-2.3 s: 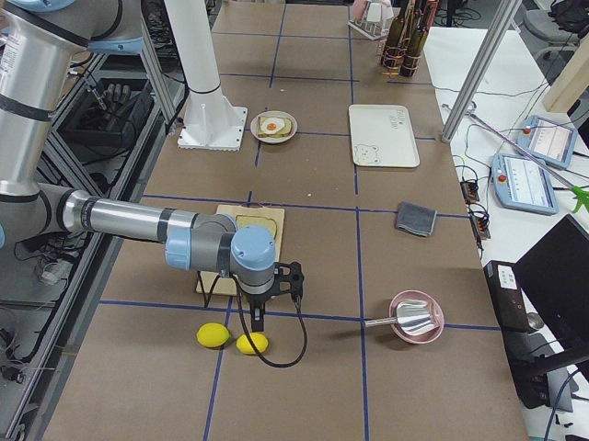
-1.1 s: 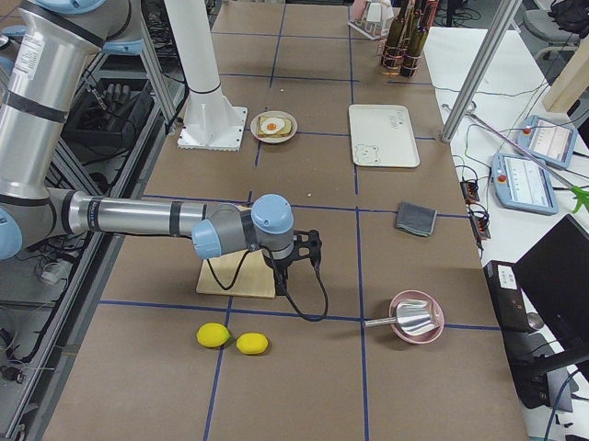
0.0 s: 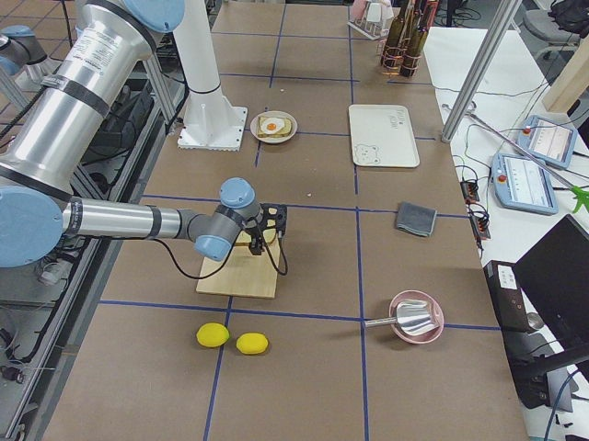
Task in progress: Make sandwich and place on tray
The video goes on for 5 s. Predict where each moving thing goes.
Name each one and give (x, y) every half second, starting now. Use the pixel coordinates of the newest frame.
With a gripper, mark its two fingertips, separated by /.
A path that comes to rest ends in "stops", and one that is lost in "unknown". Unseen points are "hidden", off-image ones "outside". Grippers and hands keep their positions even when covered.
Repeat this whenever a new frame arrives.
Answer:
plain bread slice: (256, 229) (256, 229) (256, 228) (256, 228) (256, 227) (263, 200) (269, 174) (275, 149) (277, 138) (278, 127) (279, 119)
left gripper: (258, 255)/(259, 239) (253, 257)/(255, 240) (252, 255)/(253, 240) (251, 252)/(252, 240) (250, 250)/(251, 241) (259, 222)/(260, 213) (267, 195)/(268, 186) (274, 169)/(275, 161) (274, 156)/(274, 148) (273, 143)/(274, 135) (276, 136)/(277, 129)

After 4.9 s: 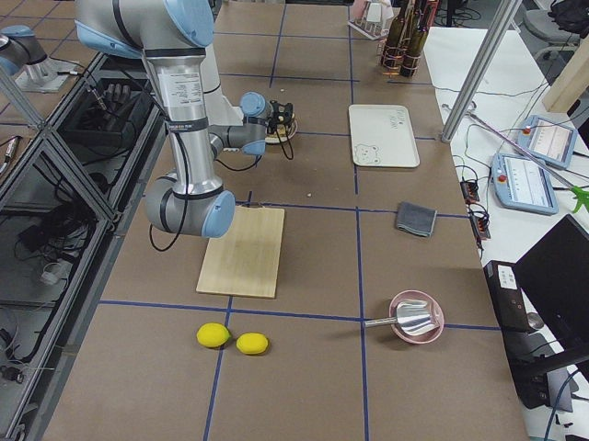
plain bread slice: (279, 119) hidden hidden hidden hidden (278, 120) (278, 120) (278, 120) (277, 121) (276, 121) (291, 118)
round white plate: (273, 128) (273, 128) (273, 128) (273, 128) (273, 128) (273, 128) (273, 128) (273, 128) (272, 129) (272, 129) (286, 126)
bread slice with fried egg: (274, 127) (274, 127) (274, 127) (274, 127) (274, 127) (274, 127) (274, 127) (274, 127) (273, 128) (273, 128) (287, 126)
left gripper: (272, 133)/(273, 126) (285, 142)/(286, 135) (298, 152)/(298, 144) (296, 194)/(296, 187) (287, 251)/(287, 243) (276, 301)/(277, 293) (260, 315)/(260, 308) (260, 316)/(260, 308) stops
right gripper: outside outside outside outside outside (318, 44)/(329, 41) (291, 77)/(297, 74) (279, 97)/(282, 95) (276, 103)/(279, 101) (274, 110)/(276, 107) (287, 109)/(288, 107)

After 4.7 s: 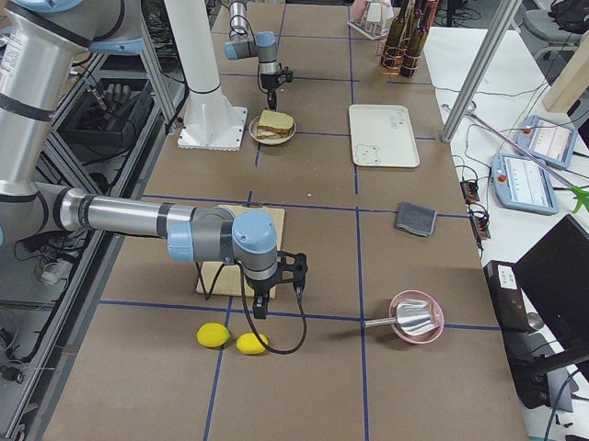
plain bread slice: (276, 121) (302, 115) (328, 110) (353, 106) (372, 116) (383, 123) stops
round white plate: (271, 130) (297, 124) (322, 118) (347, 114) (366, 124) (378, 131) stops
bread slice with fried egg: (272, 129) (298, 123) (324, 118) (349, 114) (368, 124) (378, 131) stops
right gripper: (272, 113)/(274, 110) (297, 107)/(299, 104) (322, 100)/(324, 97) (346, 96)/(348, 93) (364, 106)/(366, 103) (375, 110)/(377, 107) (377, 107)/(379, 103) (365, 81)/(371, 74) outside outside outside

